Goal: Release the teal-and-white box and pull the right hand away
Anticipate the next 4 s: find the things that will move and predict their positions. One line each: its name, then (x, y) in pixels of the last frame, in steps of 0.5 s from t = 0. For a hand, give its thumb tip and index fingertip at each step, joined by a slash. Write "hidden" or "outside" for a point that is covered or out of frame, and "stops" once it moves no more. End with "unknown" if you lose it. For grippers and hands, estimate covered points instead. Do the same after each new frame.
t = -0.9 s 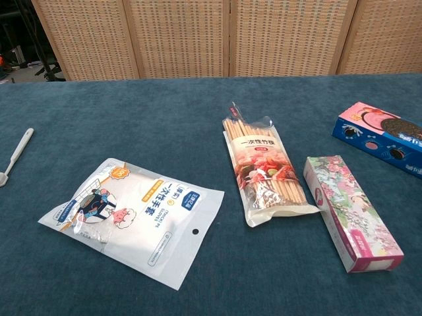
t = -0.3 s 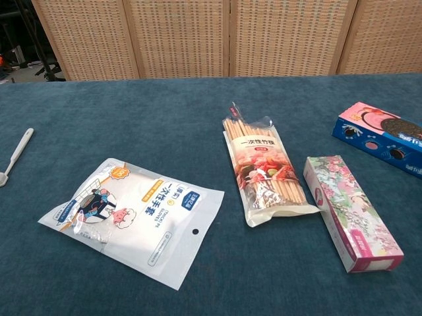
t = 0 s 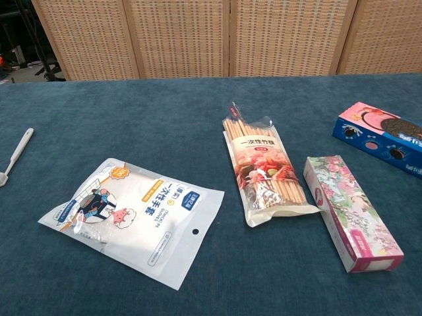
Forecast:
right robot hand: outside outside outside outside outside outside (404, 196)/(421, 192) (392, 216)/(421, 211) (380, 235)/(421, 229)

